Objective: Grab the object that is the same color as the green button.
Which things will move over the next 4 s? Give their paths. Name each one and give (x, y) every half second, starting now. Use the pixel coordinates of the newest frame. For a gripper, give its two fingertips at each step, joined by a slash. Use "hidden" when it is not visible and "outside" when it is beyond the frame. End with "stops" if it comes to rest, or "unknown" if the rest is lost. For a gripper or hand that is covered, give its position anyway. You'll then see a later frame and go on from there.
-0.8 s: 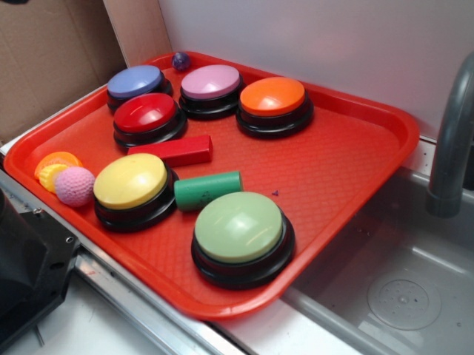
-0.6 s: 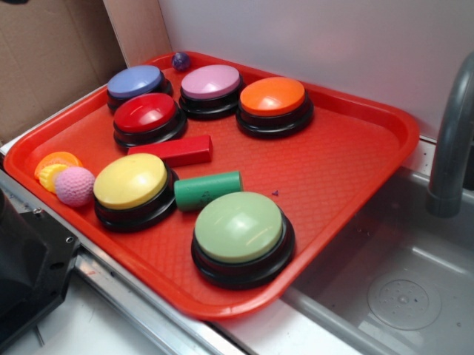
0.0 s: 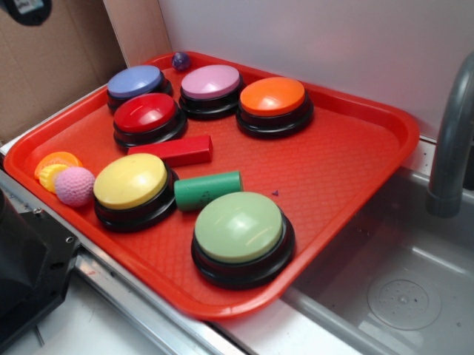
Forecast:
green cylinder block: (209, 191) (209, 191) (209, 191) (209, 191) (209, 191) (216, 188) (224, 183) (223, 179) (205, 135)
robot's right gripper: outside/(47, 18) (109, 19)/(113, 58) (173, 76)/(161, 120) (199, 130)/(181, 174) (210, 164)/(189, 210) (210, 182)/(186, 224) (233, 177)/(212, 218) (235, 179)/(223, 210) (207, 135)/(206, 162)

